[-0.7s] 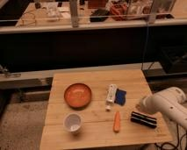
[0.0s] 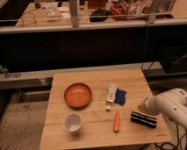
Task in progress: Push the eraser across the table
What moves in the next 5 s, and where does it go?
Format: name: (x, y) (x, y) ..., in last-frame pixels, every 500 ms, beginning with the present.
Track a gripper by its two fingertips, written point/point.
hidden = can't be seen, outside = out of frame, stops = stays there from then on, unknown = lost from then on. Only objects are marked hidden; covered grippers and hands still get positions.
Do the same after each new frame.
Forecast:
robot's right gripper: (140, 111)/(138, 110) (141, 113)/(139, 112) (140, 114)/(139, 113) (139, 114)/(138, 113) (138, 112)/(136, 111) (137, 111)/(135, 110) (137, 110)/(135, 109) (136, 109)/(135, 108) (137, 109)/(136, 108) (138, 110)/(135, 108) (140, 114)/(135, 111)

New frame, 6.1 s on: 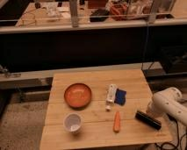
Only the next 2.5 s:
black striped eraser: (148, 120) (151, 121) (149, 123) (147, 125) (147, 127) (147, 127)
robot's right gripper: (149, 118)/(148, 117) (152, 120)/(151, 119) (153, 123)/(152, 122) (149, 125)/(148, 124) stops

